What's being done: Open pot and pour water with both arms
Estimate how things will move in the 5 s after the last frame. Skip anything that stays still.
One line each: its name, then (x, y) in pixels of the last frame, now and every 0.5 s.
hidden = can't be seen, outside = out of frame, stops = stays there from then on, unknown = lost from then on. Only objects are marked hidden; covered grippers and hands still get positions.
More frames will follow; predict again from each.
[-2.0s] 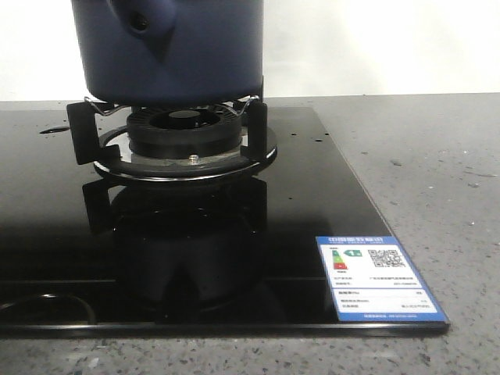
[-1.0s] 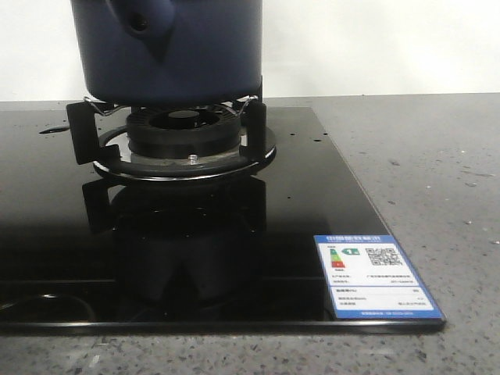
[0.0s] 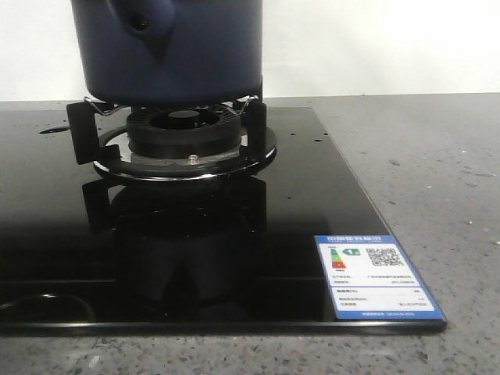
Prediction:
light blue ribbed bowl: hidden hidden hidden hidden hidden (460, 35) (464, 84) (469, 126) stops

